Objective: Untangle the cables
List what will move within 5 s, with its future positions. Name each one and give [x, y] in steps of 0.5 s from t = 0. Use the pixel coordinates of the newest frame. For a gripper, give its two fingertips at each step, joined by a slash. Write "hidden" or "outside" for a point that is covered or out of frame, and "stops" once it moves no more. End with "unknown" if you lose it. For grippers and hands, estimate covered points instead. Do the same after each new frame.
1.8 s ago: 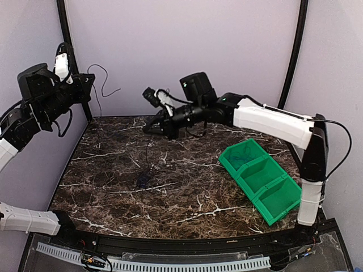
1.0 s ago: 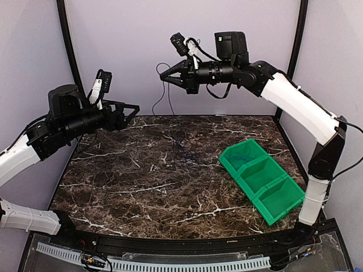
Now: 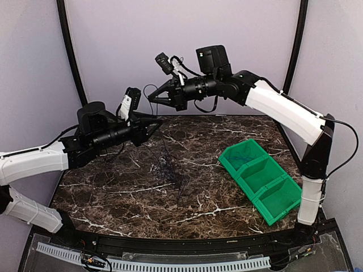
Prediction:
dark blue cable: [162, 142] [149, 141] [140, 136] [119, 104] [88, 75] [95, 80] [122, 96] [135, 111] [132, 113] [133, 112] [163, 95]
dark blue cable: [167, 172] [154, 170] [146, 169] [145, 173] [146, 177] [145, 179] [144, 180] [144, 180] [144, 180] [143, 182] [143, 184]
thin black cable: [169, 175] [158, 173] [152, 173] [153, 179] [151, 182] [149, 182] [147, 183] [147, 183] [147, 183] [146, 185] [145, 186]
robot's left gripper: [157, 118]/[162, 122] [149, 114]/[149, 114] [143, 110]/[143, 111] [134, 89]/[134, 89] [62, 5]/[62, 5] [102, 46]/[102, 46] [117, 58]/[117, 58] [141, 74]/[141, 74] [135, 70]/[135, 70] [121, 62]/[121, 62] [117, 78]/[127, 74]
robot's right gripper: [149, 100]/[149, 99] [155, 130]/[159, 119] [154, 158]/[156, 145] [145, 171]/[145, 170] [148, 180]/[149, 179] [148, 157]/[151, 146] [155, 134]/[158, 118] [150, 126]/[156, 110] [130, 132]/[136, 119] [135, 127]/[135, 127] [161, 88]/[161, 88]

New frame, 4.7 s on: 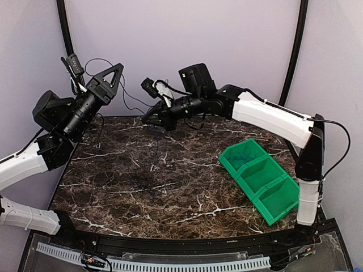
dark blue cable: [136, 113] [186, 80] [240, 102] [261, 135] [265, 160] [264, 167] [267, 169] [270, 173] [267, 168] [263, 162] [260, 163]
robot's left gripper: [118, 68]/[122, 66] [119, 96]/[132, 94] [130, 105]/[148, 111] [126, 118]/[144, 127] [122, 114]/[140, 123] [123, 114]/[141, 123] [124, 114]/[142, 124] [124, 114]/[142, 124] [125, 116]/[143, 126] [128, 118]/[145, 129] [130, 120]/[147, 131]
robot's right gripper: [143, 120]/[144, 120] [178, 70]/[178, 69] [233, 103]/[233, 103] [257, 129]/[257, 129] [263, 150]/[263, 150] [263, 158]/[263, 158] [268, 163]/[268, 162] [270, 172]/[270, 172] [268, 168]/[268, 167] [263, 157]/[263, 157] [258, 156]/[258, 156]

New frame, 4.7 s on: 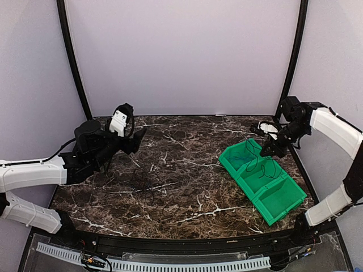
dark blue cable: [261, 160] [260, 164] [258, 168] [259, 170] [260, 171] [262, 172] [262, 173] [261, 176] stops
robot's left gripper: [129, 119]/[146, 129] [130, 120]/[147, 130] [131, 120]/[148, 131] [132, 121]/[148, 132] [132, 120]/[148, 131] [133, 120]/[149, 131] [132, 120]/[149, 131] [133, 120]/[149, 131] [133, 120]/[150, 131] [133, 120]/[150, 129] [127, 133]/[143, 135]
robot's right gripper: [261, 154]/[261, 154] [259, 171]/[259, 170] [263, 173]/[263, 173] [268, 174]/[271, 167] [270, 165]/[274, 153] [271, 157]/[279, 145] [279, 155]/[282, 152] [267, 160]/[268, 160] [261, 175]/[261, 174] [262, 173]/[265, 170] [265, 134]/[272, 126]

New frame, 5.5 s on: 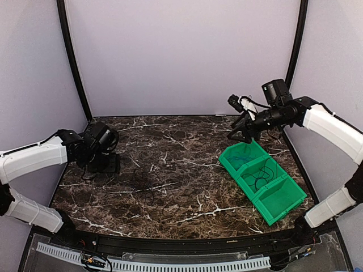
dark blue cable: [143, 184] [143, 184] [143, 183] [139, 167] [136, 160] [134, 162] [129, 147] [110, 122] [86, 104] [86, 116] [102, 148]
thin black cable: [145, 186] [145, 186] [145, 185] [146, 174] [147, 173] [151, 186] [154, 191] [154, 192] [154, 192] [164, 189] [179, 186]
robot's left gripper: [104, 168]/[119, 168] [114, 187]/[123, 182] [122, 181]/[124, 180] [126, 146]/[127, 146] [127, 138]/[127, 138] [127, 135]/[127, 134] [122, 112]/[122, 112] [84, 16]/[84, 15] [46, 2]/[46, 2] [82, 88]/[83, 88] [67, 130]/[68, 130]
robot's right gripper: [228, 136]/[232, 127] [217, 169]/[218, 158] [217, 170]/[217, 159] [210, 147]/[215, 131] [163, 147]/[166, 135] [136, 162]/[140, 150] [133, 185]/[135, 179] [131, 190]/[132, 187] [124, 186]/[126, 178] [141, 174]/[141, 173] [176, 180]/[176, 180]

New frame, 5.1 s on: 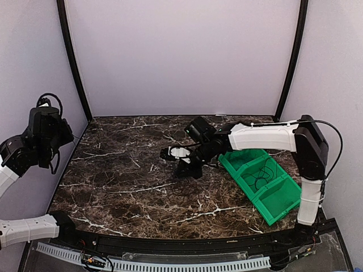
dark blue cable: [105, 154] [107, 159] [131, 167] [136, 170] [136, 169] [111, 146] [83, 122] [99, 134] [116, 143] [120, 144] [120, 144]
robot's left gripper: [63, 126]/[63, 126] [65, 126]/[69, 124] [108, 154]/[118, 151] [145, 165]/[153, 161] [153, 159]/[153, 159] [97, 118]/[97, 118] [63, 72]/[63, 72] [93, 88]/[93, 88] [112, 93]/[113, 93] stops
robot's right gripper: [176, 177]/[176, 176] [178, 176]/[178, 175] [175, 178]/[175, 177] [175, 177]/[175, 176] [175, 178]/[175, 172] [174, 184]/[174, 183] [175, 186]/[176, 179] [173, 186]/[174, 176] [149, 162]/[150, 148] [137, 175]/[138, 164] [134, 170]/[134, 170]

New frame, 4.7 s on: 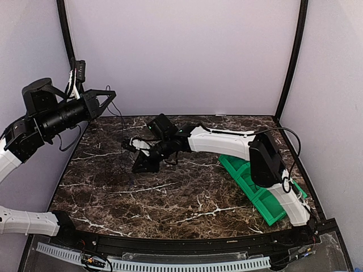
dark blue cable: [120, 144] [120, 144] [120, 144] [116, 132] [104, 111] [61, 76] [44, 89] [78, 99] [112, 109] [143, 121] [153, 136]
robot's left gripper: [115, 94]/[115, 94] [114, 94]/[115, 94] [114, 94]/[115, 94] [113, 90]/[113, 90] [92, 48]/[92, 48] outside outside [91, 23]/[91, 23] [102, 41]/[102, 41] [133, 75]/[133, 75] [145, 87]/[145, 87]
robot's right gripper: [134, 171]/[135, 169] [138, 175]/[139, 170] [135, 163]/[137, 154] [135, 170]/[135, 170] [142, 179]/[142, 179] [147, 181]/[147, 181] [147, 181]/[149, 179] [136, 152]/[138, 139] [151, 183]/[151, 170] [151, 128]/[158, 108] [144, 126]/[147, 119]

